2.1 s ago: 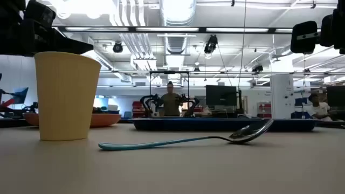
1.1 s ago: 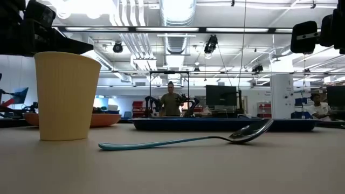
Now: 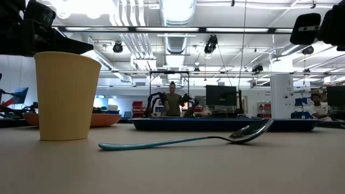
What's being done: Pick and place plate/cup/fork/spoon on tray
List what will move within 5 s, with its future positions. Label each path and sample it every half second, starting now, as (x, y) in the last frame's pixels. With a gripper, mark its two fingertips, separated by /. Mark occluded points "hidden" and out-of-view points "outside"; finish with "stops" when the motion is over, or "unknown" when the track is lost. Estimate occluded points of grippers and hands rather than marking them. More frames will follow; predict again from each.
left gripper: (93, 46)/(93, 48) (93, 41)/(93, 43) (88, 10)/(88, 12) (91, 10)/(91, 12) (90, 8)/(90, 10) (82, 1)/(82, 3) (79, 1)/(79, 3) (78, 1)/(78, 2) stops
right gripper: outside outside outside (263, 22)/(266, 17) (238, 29)/(240, 25) (198, 40)/(199, 39) (156, 52)/(158, 52) (137, 62)/(138, 62) (121, 71)/(123, 72) (106, 81)/(107, 82) (101, 98)/(103, 99)

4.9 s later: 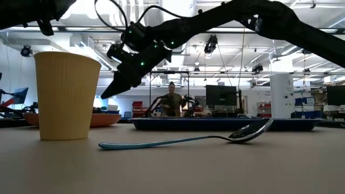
orange plate: (72, 120) (72, 120) (72, 120) (72, 120) (81, 118) (94, 116) (96, 111) (104, 101) (123, 84) (150, 70) (169, 66)
right gripper: (101, 97)/(102, 98) (101, 100)/(103, 102) (100, 111)/(106, 115) (101, 113)/(106, 117) (104, 116)/(106, 120) (102, 113)/(104, 116) (101, 104)/(102, 106) (105, 90)/(107, 92) (122, 70)/(124, 72) (146, 53)/(148, 54) (162, 49)/(164, 50)

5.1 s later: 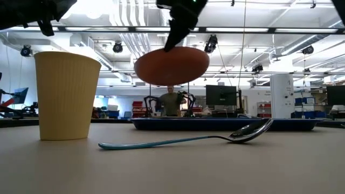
orange plate: (171, 66) (184, 84) (188, 96) (188, 108) (187, 111) (186, 112) (186, 114) (186, 117) stops
right gripper: (164, 50)/(166, 51) (174, 73)/(175, 75) (176, 89)/(178, 91) (176, 103)/(177, 105) (174, 106)/(176, 108) (173, 107)/(175, 109) (173, 109)/(175, 111) (169, 103)/(175, 107) (165, 83)/(172, 87) (181, 58)/(189, 70) (257, 64)/(272, 75)

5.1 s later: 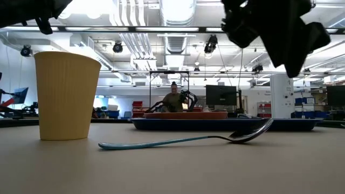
fork with pink handle: hidden hidden hidden hidden hidden (343, 127) (337, 122) (309, 97) (278, 83) (269, 99) (269, 114)
right gripper: (275, 67)/(292, 77) outside outside outside outside outside outside (262, 85)/(267, 85) (256, 87)/(260, 87) (253, 102)/(256, 102) (256, 116)/(259, 116)

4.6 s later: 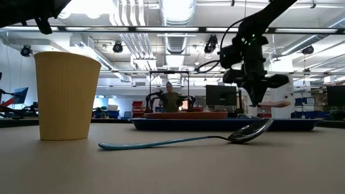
fork with pink handle: (270, 105) (269, 116) hidden hidden hidden hidden hidden hidden hidden hidden hidden
right gripper: (253, 106)/(257, 106) (256, 119)/(259, 119) (256, 119)/(261, 119) (255, 120)/(262, 120) (254, 121)/(263, 121) (229, 94)/(237, 97) (204, 67)/(211, 73) (178, 40)/(185, 50) (176, 33)/(185, 46) (167, 24)/(175, 37) (197, 81)/(201, 84)

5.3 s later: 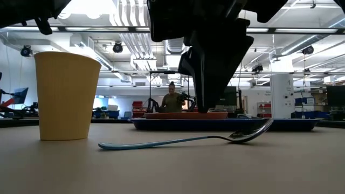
metal spoon with blue handle: (190, 137) (190, 137) (191, 137) (202, 129) (226, 107) (240, 68) (243, 73) (243, 89) (235, 105) (239, 110) (239, 116)
right gripper: (201, 110)/(204, 112) (195, 128)/(197, 131) (203, 137)/(210, 139) (216, 131)/(223, 132) (238, 108)/(243, 107) (243, 68)/(248, 68) (242, 73)/(246, 73) (240, 89)/(243, 89) (234, 106)/(237, 106) (239, 111)/(242, 111) (241, 119)/(245, 119)

